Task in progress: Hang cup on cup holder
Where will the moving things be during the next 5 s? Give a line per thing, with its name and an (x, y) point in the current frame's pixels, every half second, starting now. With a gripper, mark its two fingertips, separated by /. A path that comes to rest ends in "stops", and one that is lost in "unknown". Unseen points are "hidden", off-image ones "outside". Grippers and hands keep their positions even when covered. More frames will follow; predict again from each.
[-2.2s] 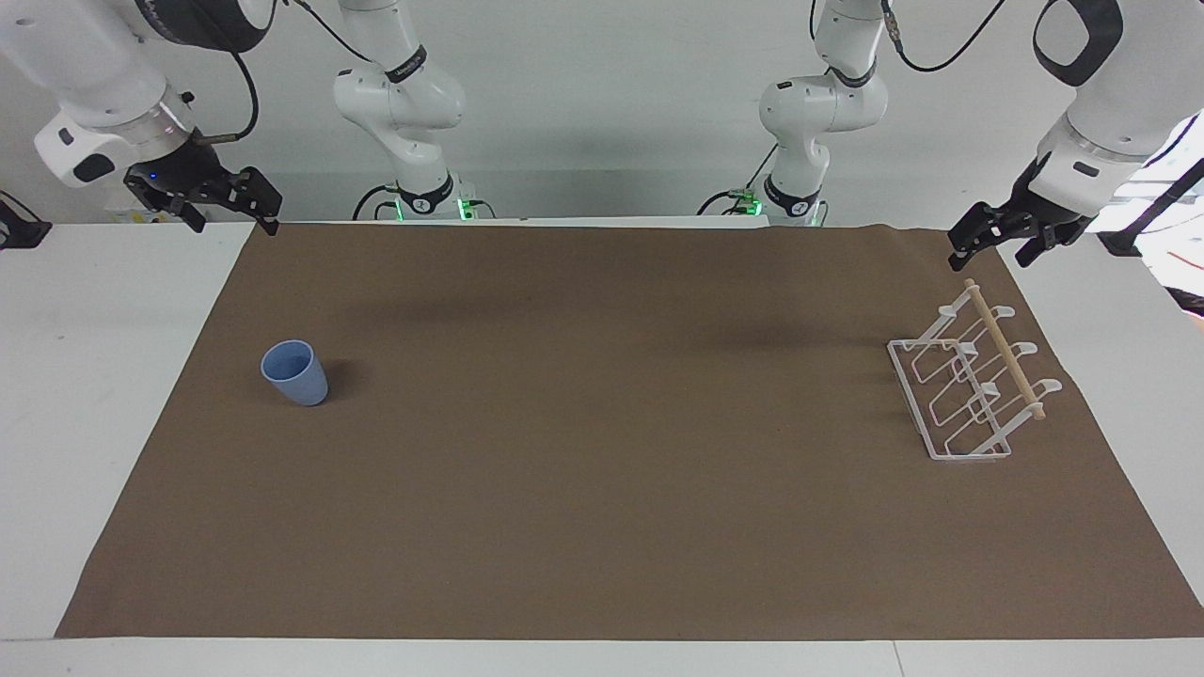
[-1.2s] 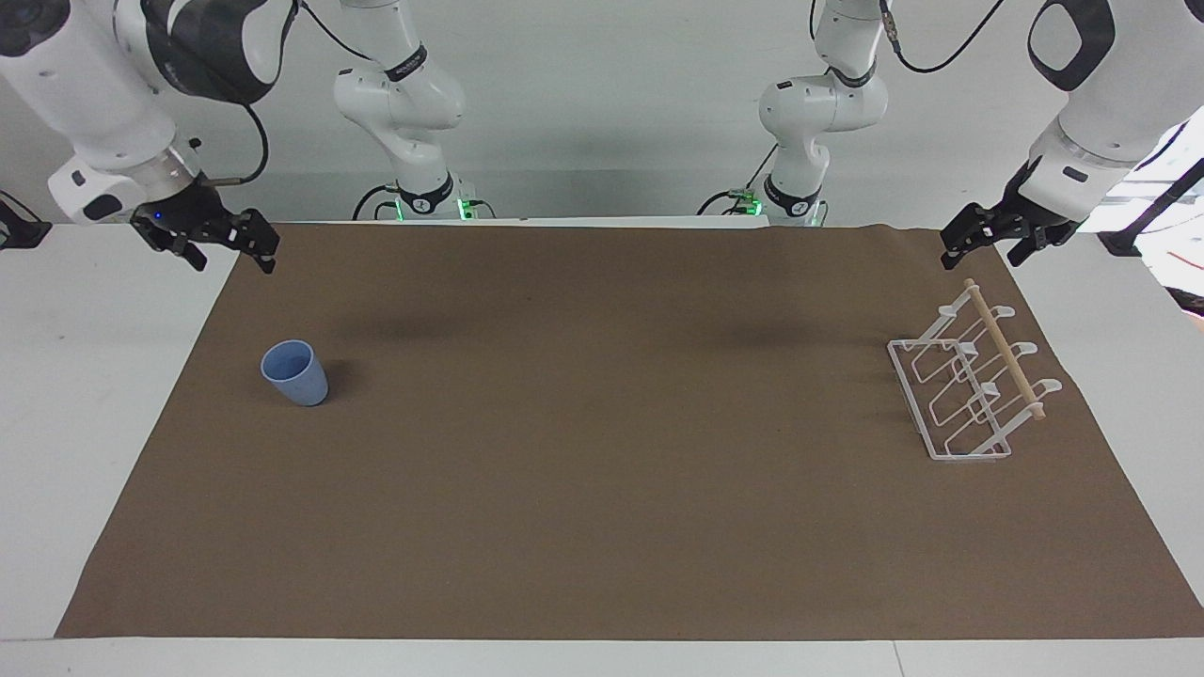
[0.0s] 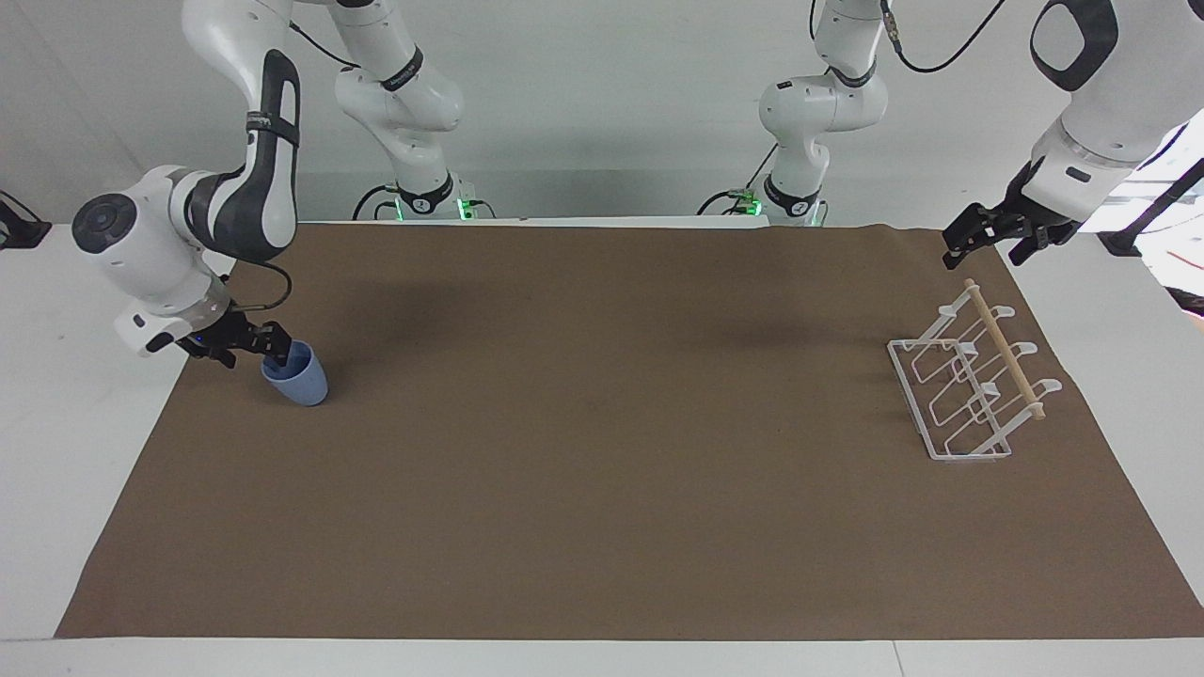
blue cup: (295, 372) (295, 372) (295, 372) (295, 367) (311, 342) (446, 308) (560, 280) (613, 280) (631, 282) (642, 282) (653, 282)
robot's left gripper: (952, 263)/(1014, 258) (952, 262)/(1014, 258) (952, 262)/(1014, 258) (952, 262)/(1014, 258) (920, 261)/(975, 256) (851, 264)/(889, 255) (784, 282)/(800, 251) (777, 279)/(769, 235) (707, 265)/(697, 218) (660, 285)/(651, 239) (652, 300)/(645, 253)
robot's right gripper: (235, 363)/(283, 361) (248, 368)/(284, 366) (257, 368)/(279, 367) (270, 367)/(273, 367) (281, 342)/(284, 341) (422, 318)/(424, 316) (541, 288)/(542, 286) (598, 286)/(600, 285) (614, 287)/(615, 286) (631, 286)/(632, 285) (631, 287)/(633, 286)

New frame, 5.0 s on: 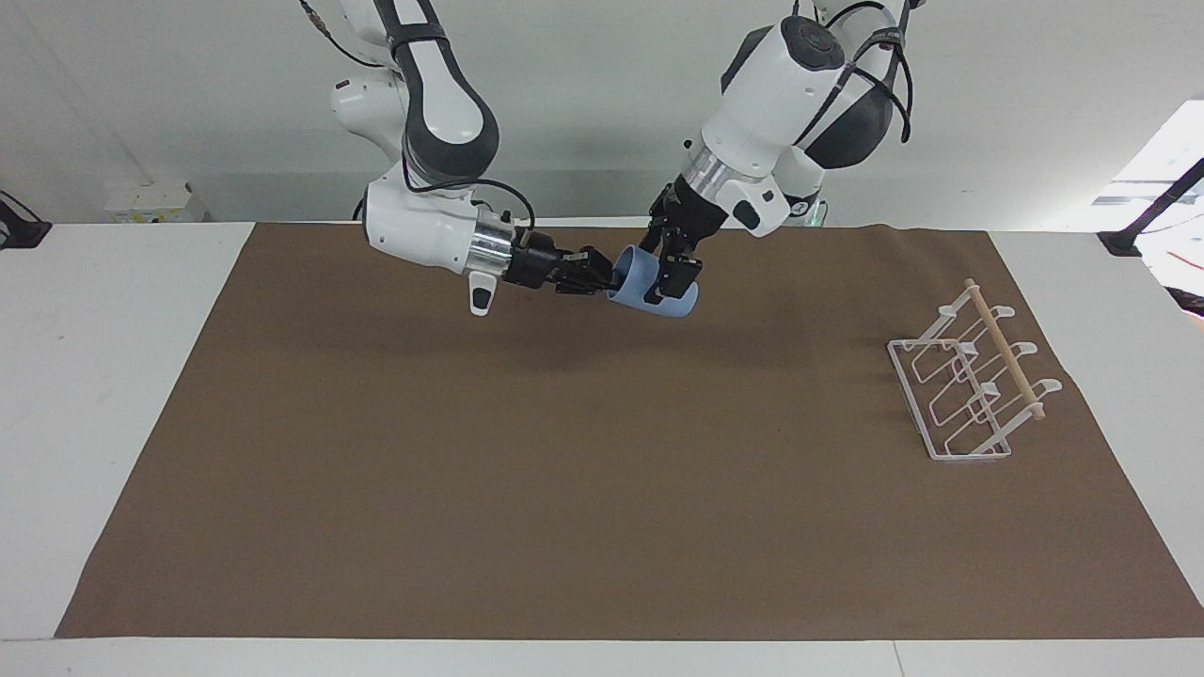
blue cup: (653, 282) (649, 284) (647, 284) (637, 279) (649, 277) (734, 284) (829, 295) (916, 310) (967, 334) (984, 348) (997, 367)
robot's left gripper: (652, 300)/(645, 253) (642, 313)/(634, 271) (640, 313)/(633, 272) (627, 306)/(622, 268) (634, 305)/(628, 265) (735, 315)/(726, 274) (832, 322)/(826, 280) (919, 342)/(911, 298) (981, 359)/(967, 313) (998, 383)/(984, 335) (1016, 393)/(998, 344)
robot's right gripper: (631, 287)/(633, 286) (630, 288)/(631, 287) (628, 289)/(629, 288) (623, 290)/(633, 284) (607, 292)/(632, 278) (532, 316)/(566, 298) (359, 312)/(410, 302) (245, 255)/(312, 257) (221, 220)/(289, 226) stops

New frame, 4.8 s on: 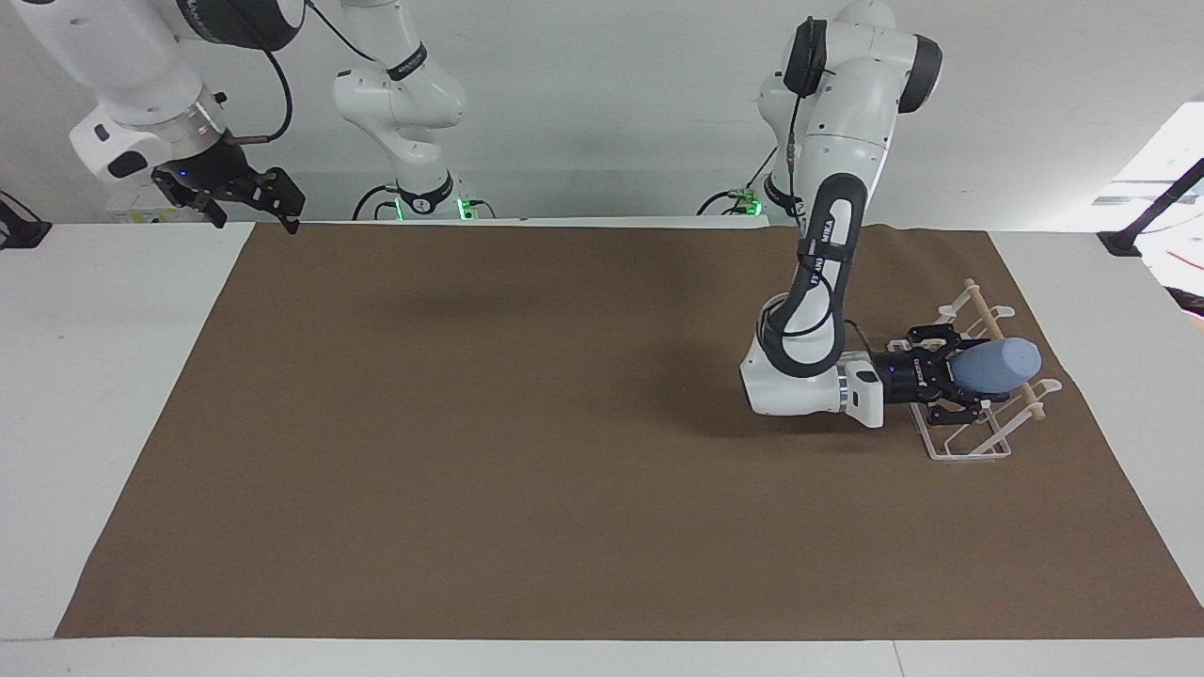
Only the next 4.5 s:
blue cup: (993, 367) (1002, 367) (980, 393) (973, 404) stops
robot's left gripper: (1010, 393)/(994, 345) (1019, 393)/(1001, 346) (1015, 405)/(998, 356) (1031, 406)/(1007, 351) (1059, 342)/(1020, 292) (1159, 331)/(1113, 278) (1052, 367)/(1047, 311) (991, 357)/(1025, 318) (930, 304)/(990, 292) (925, 265)/(984, 261)

